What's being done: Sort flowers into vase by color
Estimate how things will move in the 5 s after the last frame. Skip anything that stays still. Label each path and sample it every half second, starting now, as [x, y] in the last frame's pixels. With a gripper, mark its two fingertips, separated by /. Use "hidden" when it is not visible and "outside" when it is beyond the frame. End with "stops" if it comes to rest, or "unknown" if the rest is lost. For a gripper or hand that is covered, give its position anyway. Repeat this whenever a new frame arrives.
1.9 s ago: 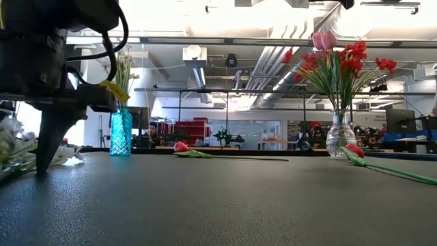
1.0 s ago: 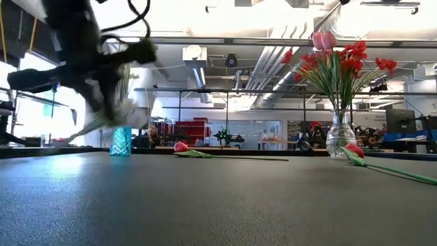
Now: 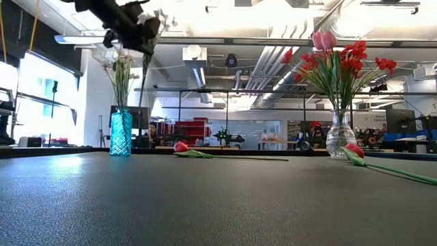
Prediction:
white flower bunch: [150, 44] [139, 41] [134, 57] [131, 67] [136, 70] [139, 70] [139, 68] stops
left gripper: [151, 55]/[153, 52] [139, 50]/[141, 47] [136, 67]/[139, 64] [130, 77]/[133, 74] [130, 66]/[142, 63] [126, 46]/[145, 43] [132, 25]/[144, 20] [137, 5]/[147, 0] [144, 5]/[150, 0] [155, 10]/[163, 3] [158, 10]/[159, 6]
right gripper: outside outside outside outside outside outside [345, 7]/[356, 10] [352, 38]/[367, 54] [348, 125]/[372, 136] [345, 150]/[370, 159] [351, 159]/[370, 163]

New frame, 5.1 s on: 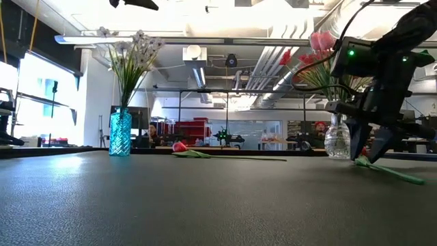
red tulip: [382, 167] [372, 158] [342, 130] [295, 72] [275, 24] [259, 19] [244, 23] [229, 27] [200, 26] [171, 24] [146, 29]
right gripper: [353, 161]/[371, 163] [347, 158]/[356, 159] [312, 121]/[317, 122] [274, 47]/[277, 51] outside outside outside outside outside outside outside

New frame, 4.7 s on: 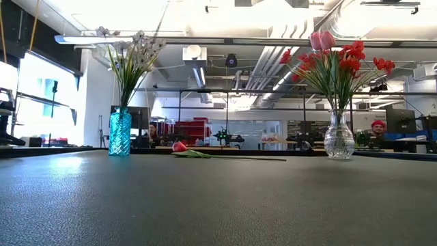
red tulip: [160, 24] [136, 32] [113, 40] [92, 43] [87, 44] [100, 48] [111, 53] [120, 69] [128, 79] stops
left gripper: outside outside outside [91, 33]/[89, 29] [86, 40]/[84, 36] [98, 43]/[97, 39] [110, 46]/[109, 42] [120, 58]/[119, 54] [127, 69]/[127, 65] [128, 74]/[128, 70] [124, 78]/[125, 74]

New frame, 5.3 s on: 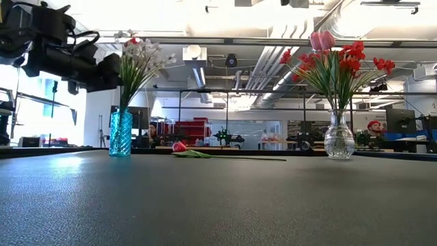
red tulip: [213, 154] [213, 154] [213, 154] [213, 154] [213, 154] [213, 154] [213, 154] [213, 153] [195, 108] [167, 34] [178, 21]
left gripper: [122, 85]/[124, 81] [111, 91]/[124, 85] [110, 93]/[121, 86] [109, 95]/[119, 86] [110, 93]/[119, 84] [111, 91]/[118, 82] [111, 90]/[118, 81] [111, 90]/[118, 78] [123, 72]/[129, 57] [143, 42]/[147, 25] [160, 14]/[154, 0]
right gripper: outside [290, 17]/[292, 25] [268, 35]/[271, 45] [248, 58]/[253, 69] [240, 97]/[245, 105] [231, 135]/[236, 140] [228, 154]/[231, 157] [229, 154]/[231, 156] [214, 111]/[215, 113] [188, 44]/[190, 47] [175, 18]/[177, 23]

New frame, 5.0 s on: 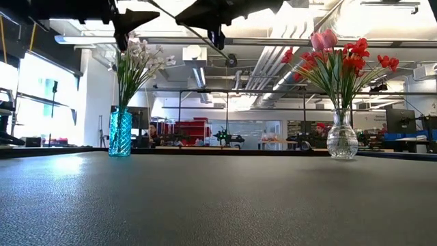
white flower bunch: [139, 72] [139, 72] [139, 72] [139, 72] [139, 72] [139, 72] [140, 72] [144, 74] [157, 78] [169, 98] [158, 120]
red tulip: [123, 86] [123, 86] [123, 86] [123, 86] [123, 86] [123, 86] [124, 86] [128, 85] [143, 85] [165, 99] [145, 118]
red tulip: [178, 21] [173, 20] [150, 26] [116, 40] [108, 44] [106, 43] [107, 43] [114, 45] [115, 49] [103, 59] [115, 59]
blue glass vase: [120, 133] [120, 133] [120, 133] [120, 133] [120, 133] [120, 133] [121, 133] [123, 132] [128, 132] [131, 135] [126, 140]
left gripper: [160, 14]/[154, 0] [159, 13]/[156, 5] [146, 25]/[145, 22] [118, 41]/[118, 38] [108, 40]/[108, 37] [106, 38]/[107, 35] [106, 40]/[107, 37] [113, 45]/[115, 42] [114, 49]/[116, 46] [100, 60]/[102, 57] [113, 64]/[115, 61]
right gripper: [175, 18]/[177, 23] [176, 21]/[178, 26] [189, 39]/[195, 50] [205, 60]/[213, 73] [207, 63]/[215, 75] [207, 64]/[215, 75] [207, 64]/[215, 75] [206, 61]/[214, 74] [205, 59]/[213, 73] [204, 56]/[211, 70] [220, 60]/[227, 75]

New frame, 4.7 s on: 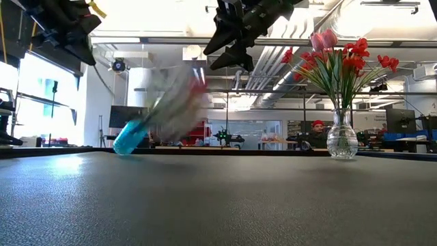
white flower bunch: [174, 109] [147, 127] [119, 146] [119, 146] [119, 146] [119, 146] [120, 146] [125, 146] [145, 148] [166, 149] [186, 149]
red tulip: [176, 108] [125, 125] [74, 143] [74, 143] [74, 143] [74, 143] [75, 143] [83, 143] [118, 141] [154, 140] [185, 145]
red tulip: [97, 65] [127, 55] [158, 44] [173, 131] [184, 153] [186, 154] [186, 154] [187, 155] [192, 156] [197, 158] [219, 159]
blue glass vase: [131, 137] [122, 142] [113, 148] [113, 148] [113, 148] [113, 148] [113, 148] [111, 148] [105, 147] stops
left gripper: [93, 66]/[96, 63] [126, 62]/[129, 59] [159, 59]/[162, 55] [172, 95]/[177, 85] [131, 96]/[140, 96] [108, 113]/[124, 114] [101, 129]/[120, 129] [98, 141]/[117, 140] [100, 143]/[116, 141] [101, 145]/[116, 142] [110, 143]/[124, 142]
right gripper: [203, 54]/[210, 69] [231, 64]/[238, 79] [258, 73]/[265, 88] [276, 81]/[280, 92] [271, 81]/[274, 87] [234, 69]/[247, 77] [224, 68]/[241, 76] [223, 71]/[242, 78] [219, 75]/[239, 83] [215, 80]/[236, 88] [212, 81]/[233, 88]

